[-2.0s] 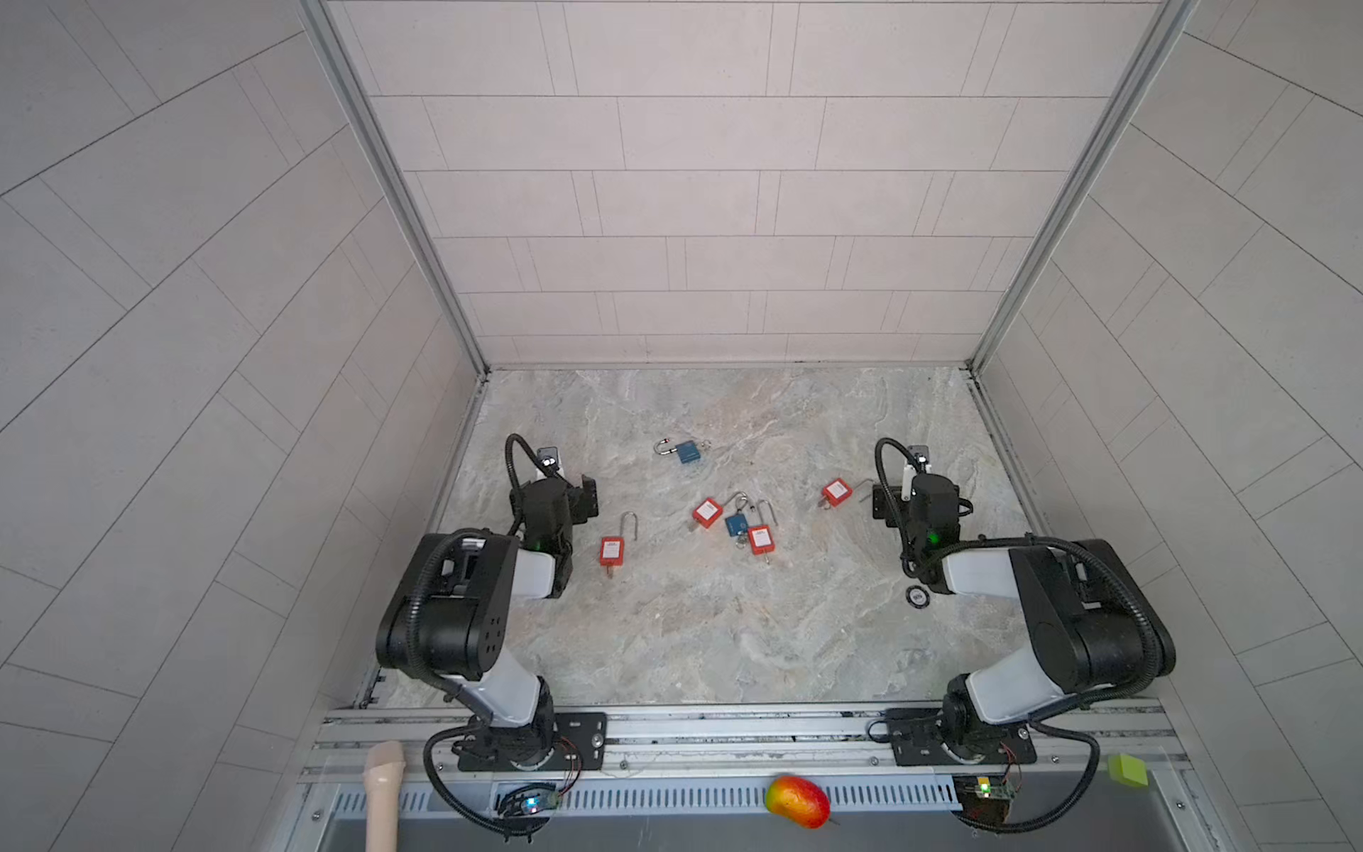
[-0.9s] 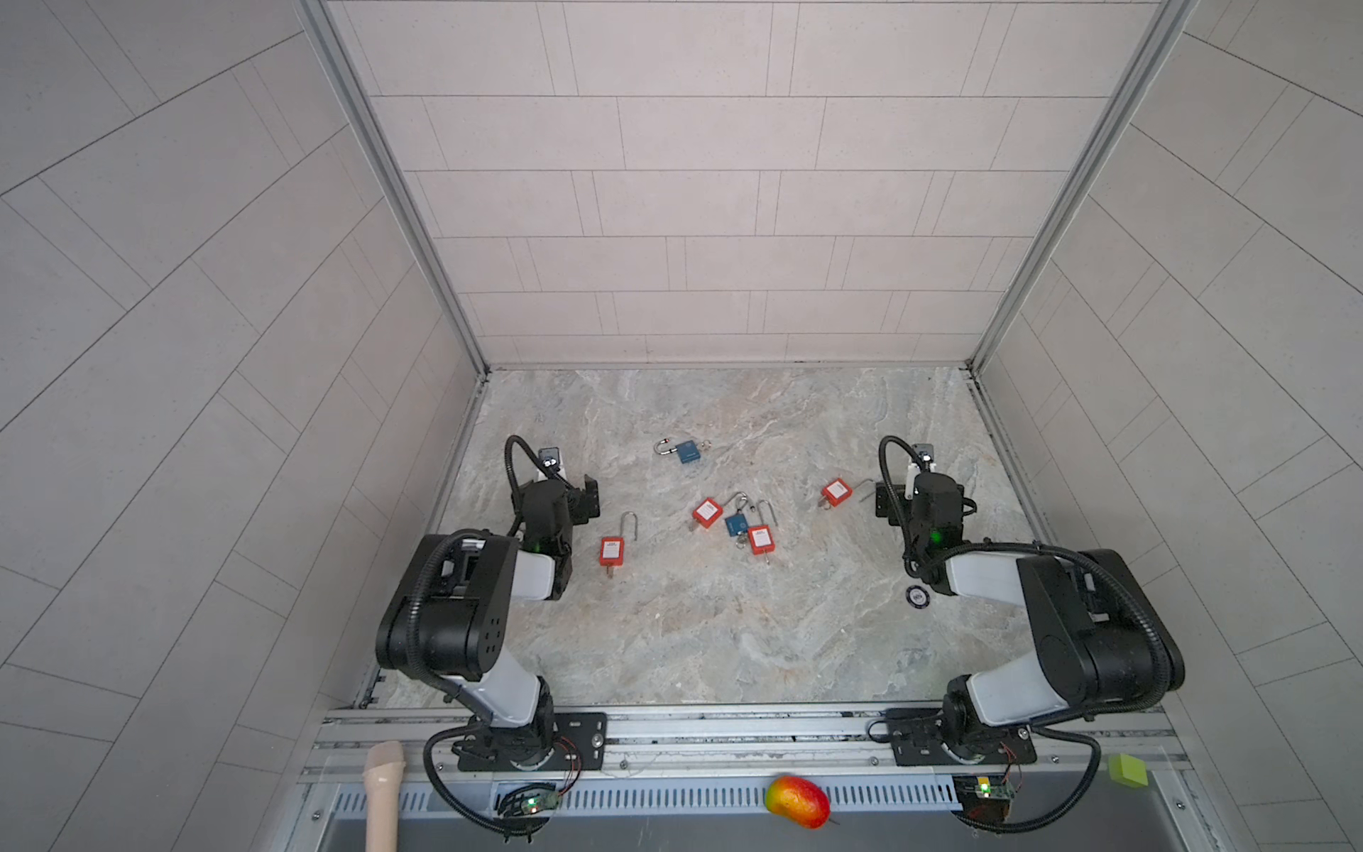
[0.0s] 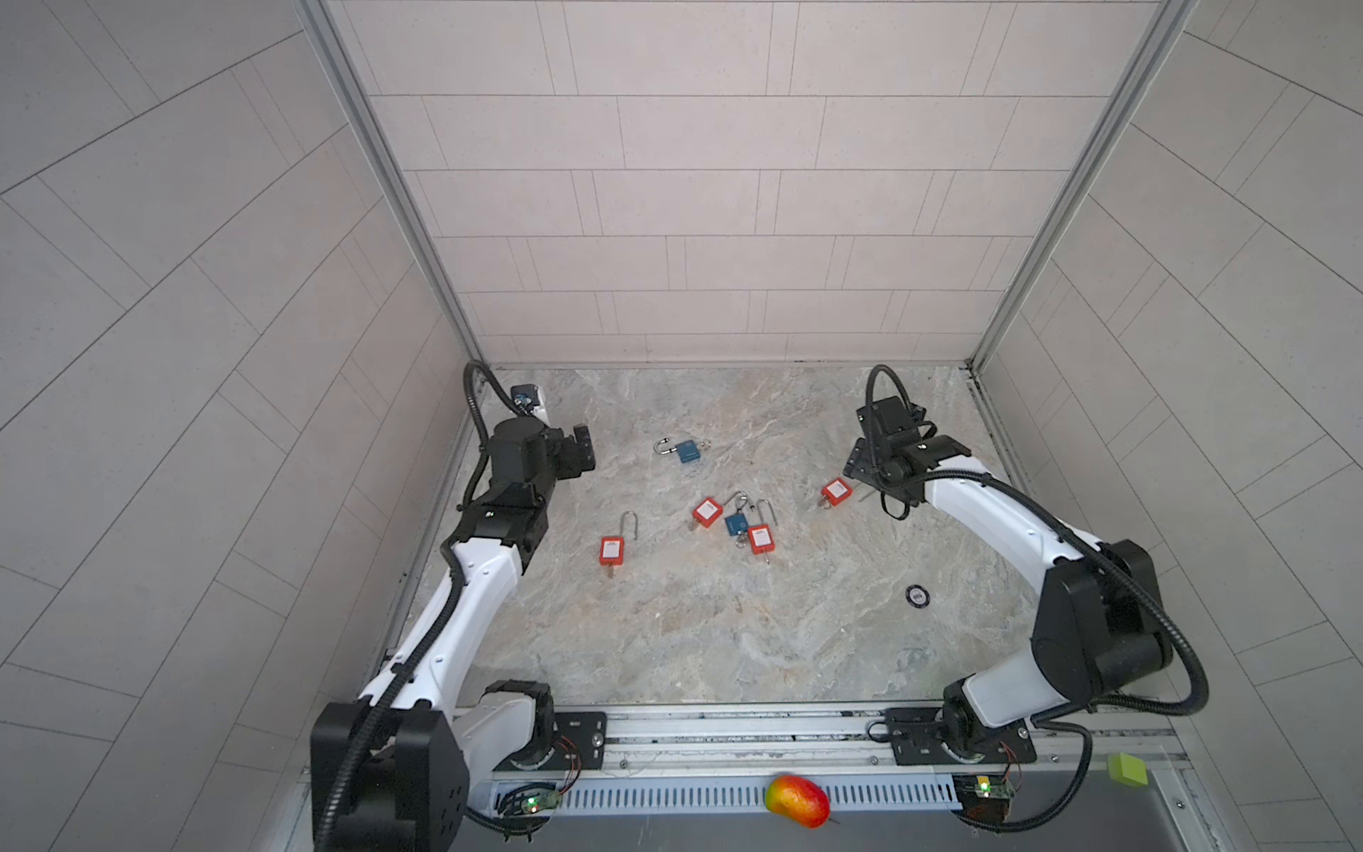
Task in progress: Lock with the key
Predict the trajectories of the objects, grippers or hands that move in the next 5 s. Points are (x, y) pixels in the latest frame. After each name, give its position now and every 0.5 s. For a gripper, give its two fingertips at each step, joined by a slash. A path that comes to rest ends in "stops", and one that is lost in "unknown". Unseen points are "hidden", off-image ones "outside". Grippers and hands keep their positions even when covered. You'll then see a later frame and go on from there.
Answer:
red padlock: (843, 492) (843, 492) hidden hidden hidden hidden (836, 496) (833, 501) (825, 511) stops
small key: (822, 505) (822, 505) (822, 505) (822, 505) (823, 506) (825, 508) (828, 511) (832, 518) (829, 529) stops
left gripper: (588, 430)/(575, 428) (620, 454)/(609, 452) (633, 454)/(629, 477) (645, 452)/(642, 484) (652, 452)/(648, 484) (655, 453)/(650, 485) (660, 454)/(653, 486) (665, 454)/(659, 486) (673, 455)/(667, 486) (680, 456)/(673, 486) (684, 457)/(677, 485)
right gripper: (848, 471)/(860, 445) (818, 481)/(852, 511) (814, 485)/(850, 511) (817, 487)/(850, 509) (820, 489)/(851, 505) (820, 491)/(853, 502) (820, 495)/(853, 501) (818, 504)/(849, 502) (811, 519)/(840, 511) stops

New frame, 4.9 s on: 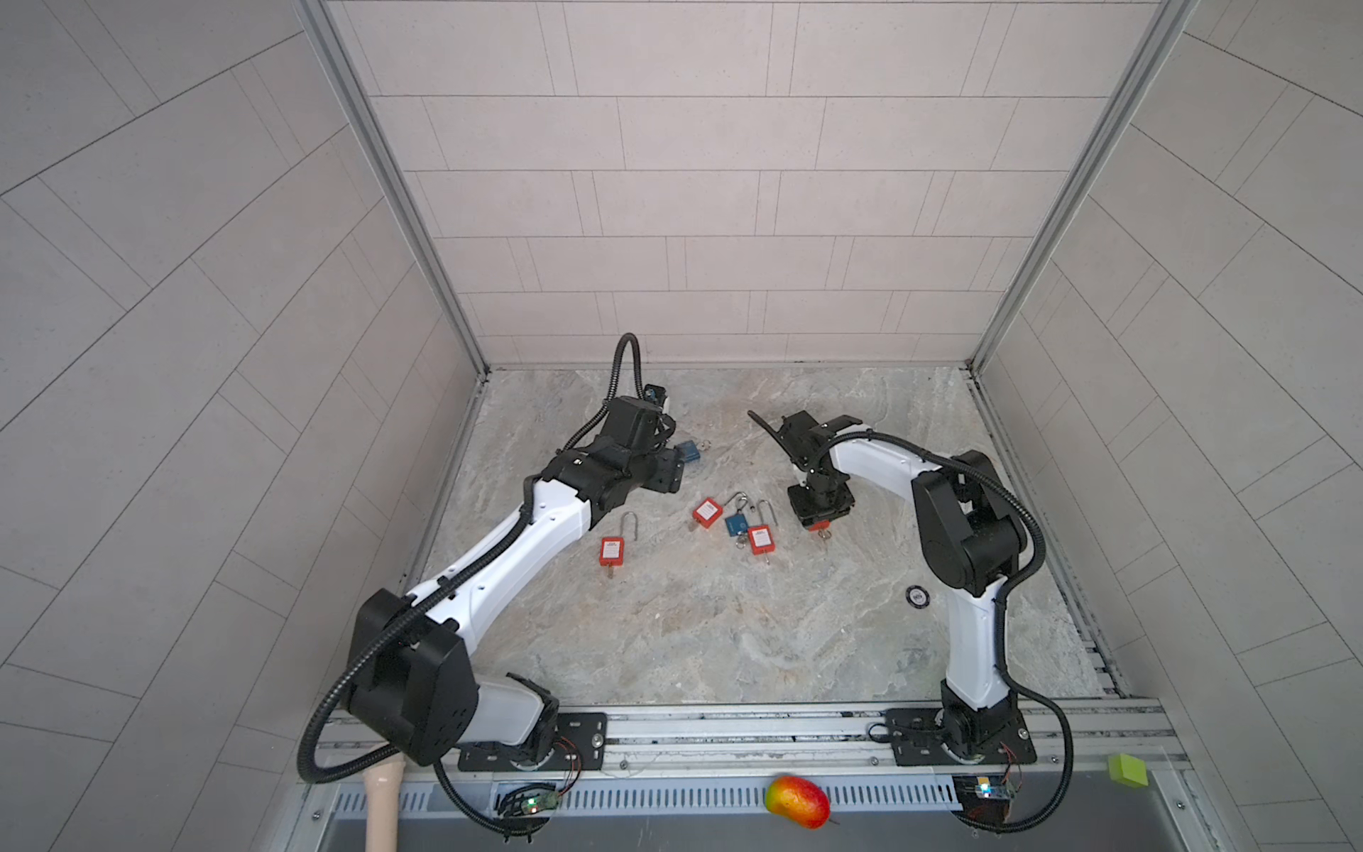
red padlock: (818, 515) hidden hidden (792, 513) (790, 511) (794, 505) (806, 506) (815, 505) stops
left gripper: (681, 456)/(675, 486) (701, 464)/(690, 484) (735, 470)/(737, 494) (758, 475)/(767, 501) (765, 488)/(769, 498) (771, 492)/(771, 498) (784, 496)/(784, 502) (794, 496)/(794, 502) (797, 493)/(797, 499) stops
right gripper: (805, 526)/(833, 515) (801, 492)/(820, 494) (803, 519)/(813, 503) (805, 535)/(809, 509) (803, 532)/(809, 507) (805, 545)/(816, 494) (816, 529)/(825, 497) (824, 518)/(831, 497) stops

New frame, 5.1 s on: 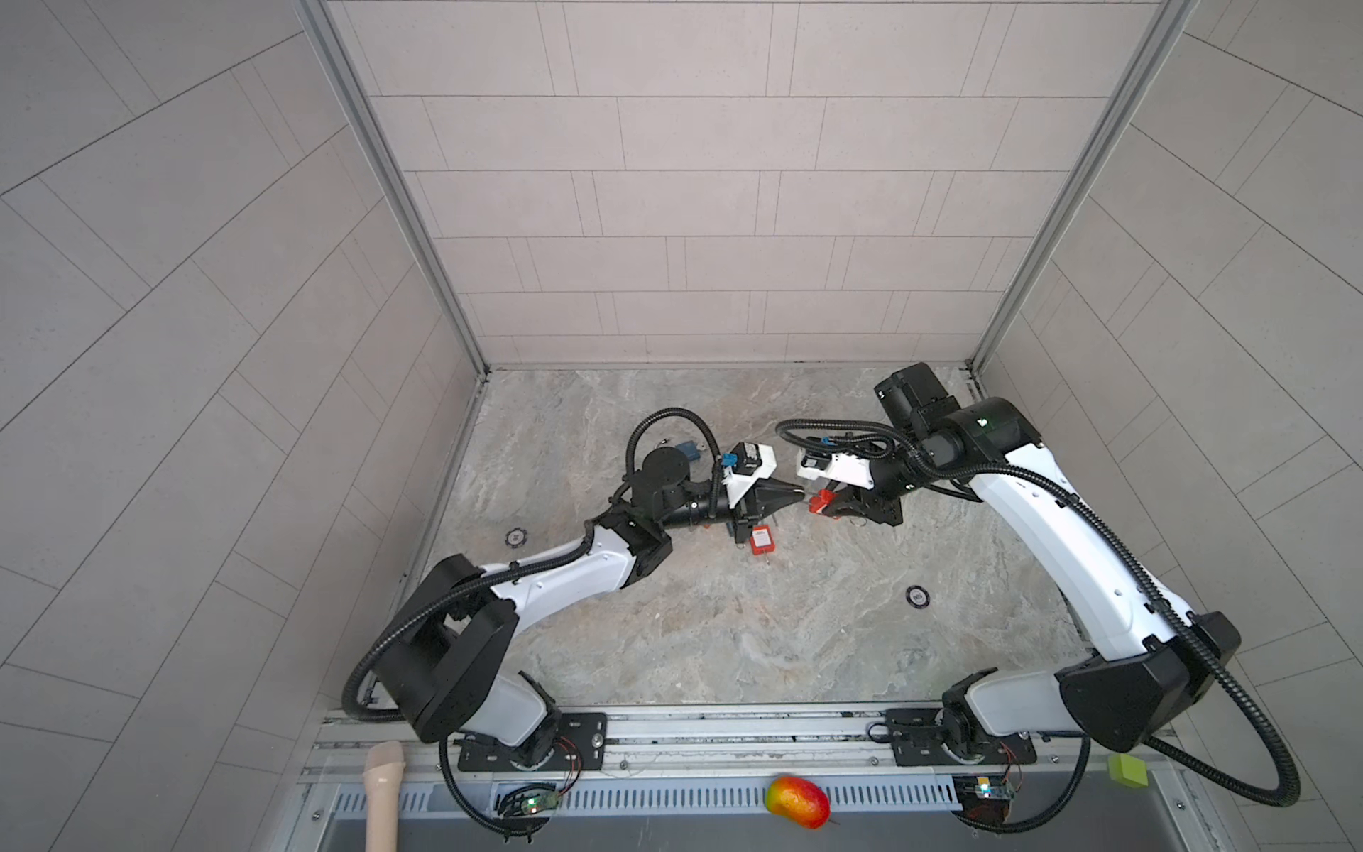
right gripper: (822, 513)/(828, 490) (844, 513)/(853, 487) (864, 513)/(875, 484) (858, 513)/(867, 488) (864, 519)/(872, 490) (864, 513)/(870, 497) stops

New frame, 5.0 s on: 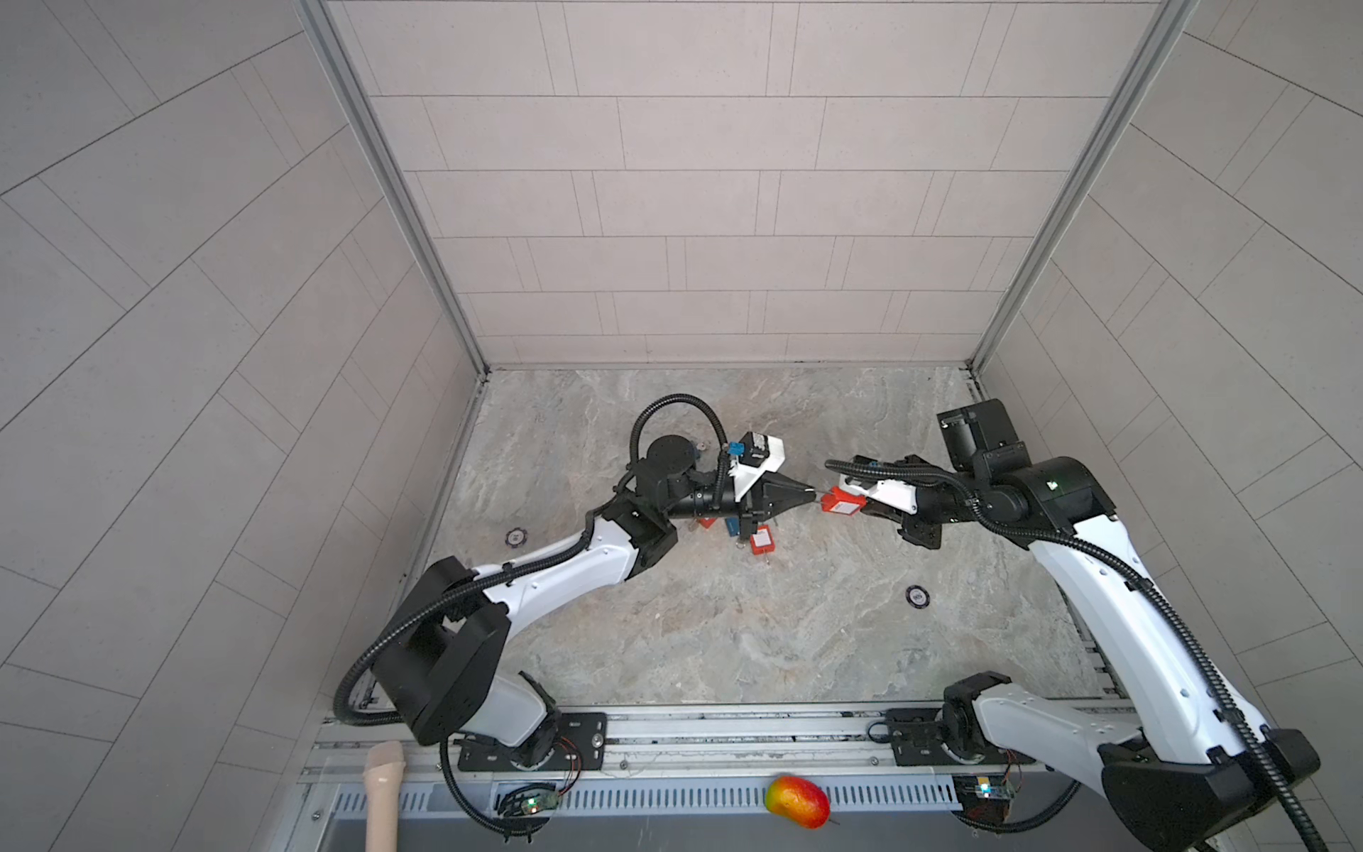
red padlock: (839, 498) (831, 501) (823, 504) (814, 479) (819, 490) (829, 511) (829, 532) stops
left gripper: (816, 490)/(816, 496) (809, 492)/(808, 498) (802, 494)/(800, 500) (796, 468)/(794, 474) (810, 476)/(807, 480) (826, 494)/(822, 496) (828, 517)/(822, 517) (840, 518)/(824, 523) (841, 505)/(821, 517) (786, 432)/(766, 453) (729, 466)/(705, 493)
right gripper: (863, 509)/(867, 503) (859, 513)/(863, 507) (855, 517)/(859, 511) (879, 516)/(883, 510) (899, 507)/(903, 500) (906, 510)/(911, 504) (905, 519)/(910, 512) (905, 516)/(909, 510) (907, 514)/(911, 507) (891, 513)/(893, 507) (870, 536)/(870, 529)

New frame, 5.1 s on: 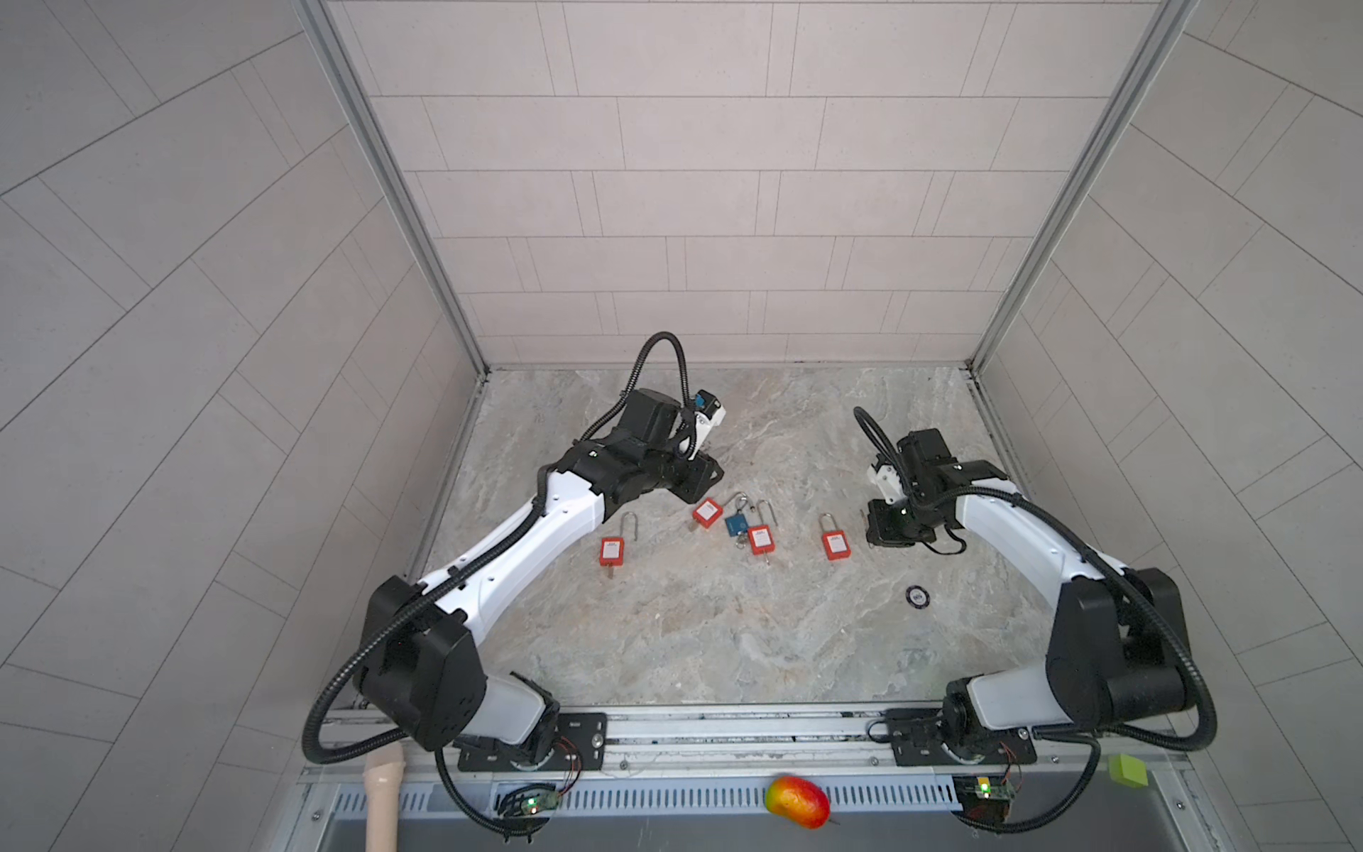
red padlock: (760, 532) (760, 532) (760, 532) (760, 532) (760, 532) (760, 533) (761, 535) (762, 535) (765, 531) (778, 511) (789, 514)
left gripper: (722, 473)/(696, 501) (723, 475)/(697, 504) (726, 473)/(701, 501) (728, 473)/(701, 502) (696, 468)/(676, 499) (671, 468)/(651, 502) (671, 473)/(650, 507) (673, 475)/(652, 509) (677, 474)/(662, 504) (686, 470)/(691, 489) (719, 473)/(729, 498)
right gripper: (867, 539)/(867, 532) (857, 547)/(858, 539) (854, 543)/(856, 532) (859, 532)/(853, 504) (814, 524)/(810, 494) (753, 532)/(772, 520) (748, 541)/(777, 531) (752, 543)/(777, 535) (757, 540)/(781, 530) (782, 527)/(797, 509) (798, 533)/(808, 509)

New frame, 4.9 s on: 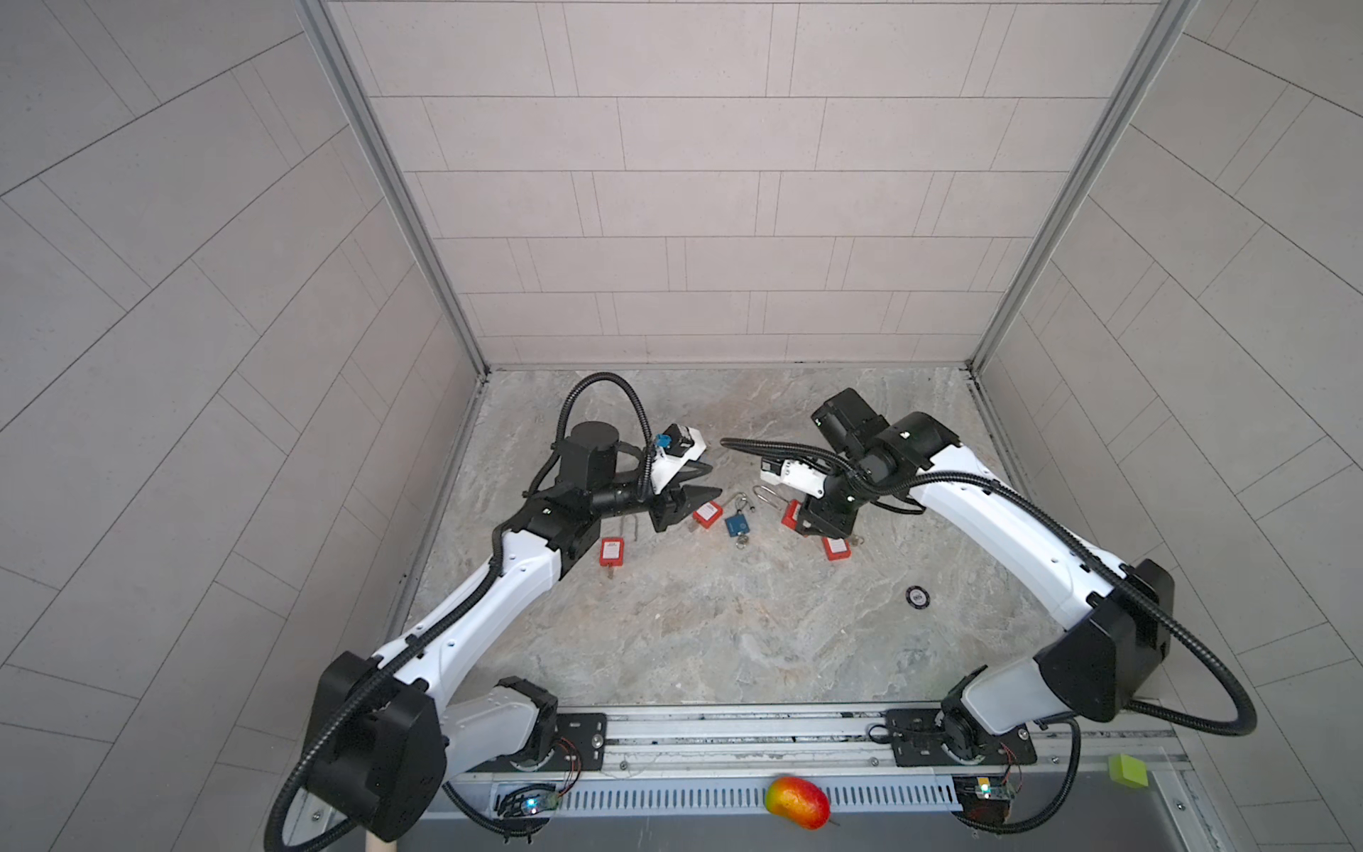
red padlock: (788, 511) (792, 524) (792, 526) (798, 524) (806, 522) (807, 522) (809, 522) (804, 520) (810, 516) stops
left gripper: (711, 466)/(722, 492) (752, 498)/(758, 520) (762, 505)/(767, 518) (774, 509)/(774, 516) (781, 511)/(781, 517) (784, 511)/(784, 517) (787, 509)/(787, 516) stops
right gripper: (797, 530)/(807, 507) (805, 545)/(811, 520) (805, 545)/(811, 520) (809, 544)/(815, 519) (822, 538)/(829, 514) (818, 537)/(827, 515) (820, 537)/(828, 514) (813, 535)/(822, 512) (811, 536)/(822, 504) (849, 532)/(856, 498) (852, 539)/(858, 509)

